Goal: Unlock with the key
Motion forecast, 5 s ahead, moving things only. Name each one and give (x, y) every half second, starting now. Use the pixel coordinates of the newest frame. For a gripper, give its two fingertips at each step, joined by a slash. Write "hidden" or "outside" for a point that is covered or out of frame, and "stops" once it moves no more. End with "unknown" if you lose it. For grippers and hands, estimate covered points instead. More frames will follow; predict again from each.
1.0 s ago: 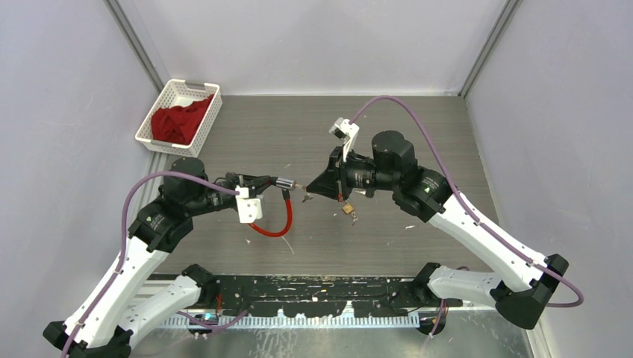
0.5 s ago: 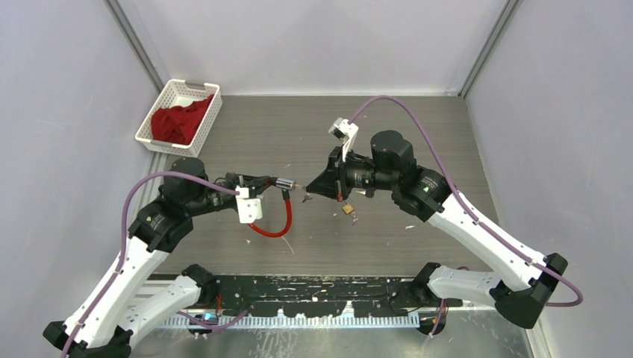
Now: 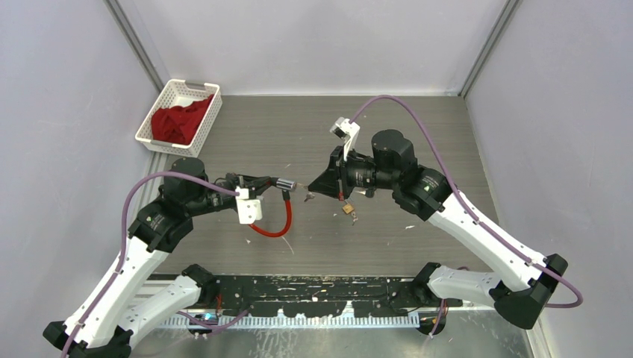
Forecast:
small silver keys: (308, 193) (308, 194) (308, 194) (308, 195) (307, 195) (306, 195) (304, 194) (303, 193) (300, 193) (297, 192) (295, 192)
robot's right gripper: (310, 185)/(310, 185) (309, 188)/(310, 188) (309, 189)/(309, 188) (310, 189)/(310, 188) (309, 188)/(309, 188) (308, 189)/(308, 189) (305, 187)/(306, 187) (305, 188)/(305, 187) (300, 187)/(301, 187) (298, 189)/(298, 189) (295, 187)/(296, 187)

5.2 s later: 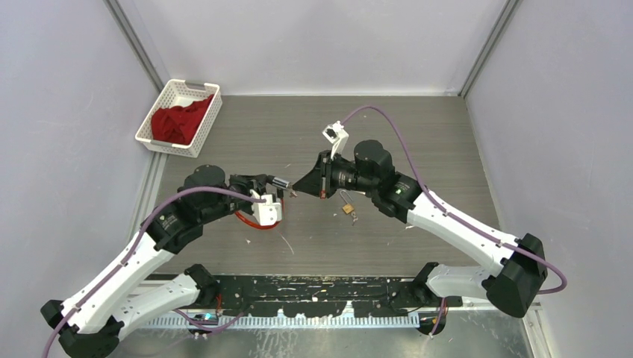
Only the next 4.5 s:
small silver keys: (294, 192) (294, 192) (298, 189) (307, 185) (318, 173) (315, 155) (305, 145) stops
robot's left gripper: (268, 178)/(268, 180) (266, 174)/(266, 175) (269, 170)/(269, 171) (283, 171)/(283, 172) (286, 159)/(286, 161) (284, 149)/(284, 150) (278, 136)/(287, 160) (221, 154)/(244, 161) (220, 172)/(243, 177) (221, 178)/(245, 182)
robot's right gripper: (293, 186)/(293, 186) (292, 187)/(292, 187) (295, 183)/(295, 183) (304, 167)/(314, 172) (348, 157)/(373, 161) (356, 163)/(384, 167) (370, 165)/(399, 171) (419, 171)/(447, 183) (416, 173)/(443, 183) (406, 173)/(433, 179)

